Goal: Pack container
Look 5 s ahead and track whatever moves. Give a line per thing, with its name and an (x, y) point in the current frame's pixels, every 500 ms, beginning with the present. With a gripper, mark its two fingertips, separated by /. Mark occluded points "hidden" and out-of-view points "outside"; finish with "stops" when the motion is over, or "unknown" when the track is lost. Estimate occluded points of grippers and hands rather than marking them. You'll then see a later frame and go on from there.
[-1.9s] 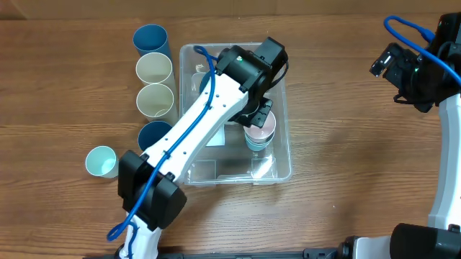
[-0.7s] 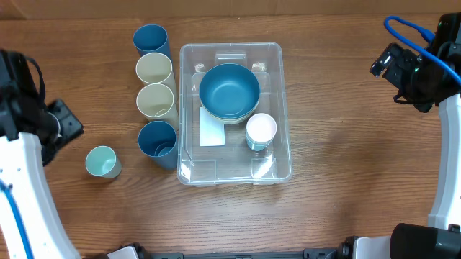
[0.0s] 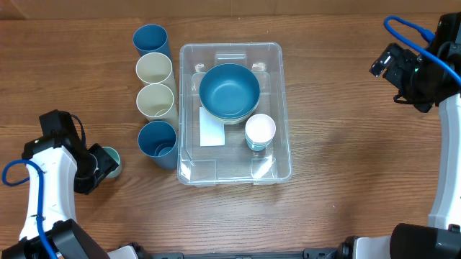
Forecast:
small mint green cup: (104, 163) (106, 162) (112, 165) (91, 100) (228, 109) (252, 123) (262, 128) stops
robot's left gripper: (99, 183)/(113, 169) (98, 179)/(108, 170) (102, 178)/(103, 178) (75, 111)/(75, 111) (213, 104)/(213, 104) (249, 120)/(249, 120) (246, 118)/(246, 118) (233, 93)/(250, 99) (102, 44)/(128, 34) (113, 60)/(131, 50) (118, 52)/(136, 44)

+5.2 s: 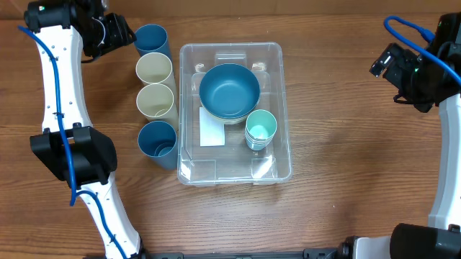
robot's left gripper: (117, 46)/(136, 37) (136, 40)/(154, 32) (141, 46)/(156, 38) (142, 45)/(157, 37) (142, 34)/(158, 26) (136, 50)/(152, 41) (127, 46)/(144, 37) (133, 50)/(146, 43) (137, 47)/(144, 43) (139, 44)/(141, 44) (139, 40)/(139, 40)

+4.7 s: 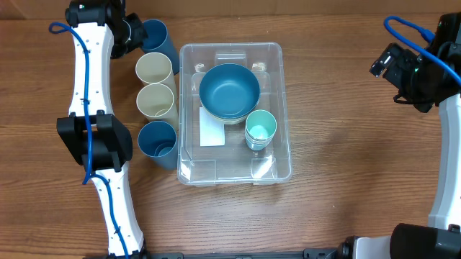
tall blue cup: (158, 46) (147, 32) (159, 32) (195, 49) (213, 98) (222, 138) (227, 135) (226, 131) stops
robot's left gripper: (139, 43)/(140, 42) (136, 38)/(136, 38) (104, 16)/(105, 16) (171, 47)/(171, 47) (180, 98)/(180, 98) (203, 127)/(203, 127) (209, 124)/(209, 124) (204, 116)/(215, 118) (194, 95)/(218, 98) (96, 71)/(126, 61) (111, 80)/(129, 73)

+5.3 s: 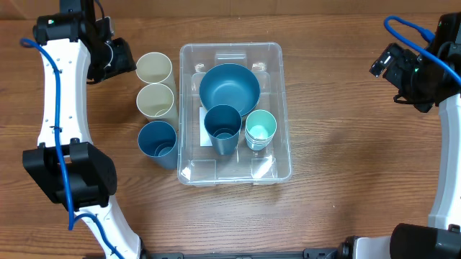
tall cream cup: (156, 76) (157, 76) (158, 75) (159, 73) (159, 69) (159, 66) (179, 81) (200, 98) (218, 118) (223, 124) (223, 124)
robot's left gripper: (118, 73)/(136, 66) (136, 67)/(151, 62) (146, 77)/(151, 75) (139, 76)/(140, 76) (109, 48)/(109, 48) (134, 69)/(134, 69) (185, 94)/(185, 94) (187, 103)/(187, 103) (195, 102)/(203, 103) (157, 96)/(183, 95) (119, 98)/(141, 91)

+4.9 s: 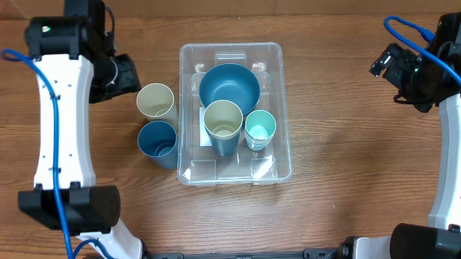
tall cream cup: (158, 107) (158, 106) (151, 93) (129, 68) (128, 58) (143, 98) (172, 132) (183, 143) (188, 150) (196, 152) (194, 151)
robot's left gripper: (115, 97)/(138, 89) (134, 106)/(147, 102) (140, 103)/(140, 103) (110, 70)/(110, 70) (111, 53)/(111, 53) (122, 114)/(122, 114) (142, 133)/(142, 133) (164, 146)/(164, 146) (163, 152)/(163, 152) (175, 155)/(175, 155) (172, 152)/(172, 152)

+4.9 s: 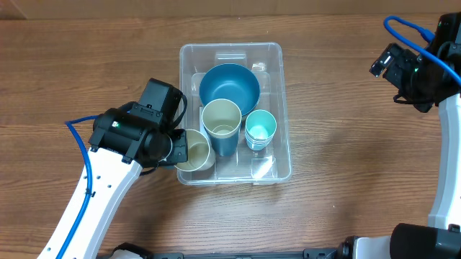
tall blue cup: (159, 145) (159, 145) (159, 145) (159, 145) (159, 145) (159, 145) (161, 145) (144, 119) (159, 118) (181, 132) (181, 140)
robot's left gripper: (172, 153)/(172, 153) (179, 153)/(179, 153) (183, 154)/(187, 154) (176, 153)/(183, 153) (125, 135)/(146, 131) (133, 145)/(149, 141) (145, 146)/(145, 145) (122, 126)/(122, 126) (135, 119)/(135, 119) (155, 135)/(155, 135) (155, 144)/(156, 144)

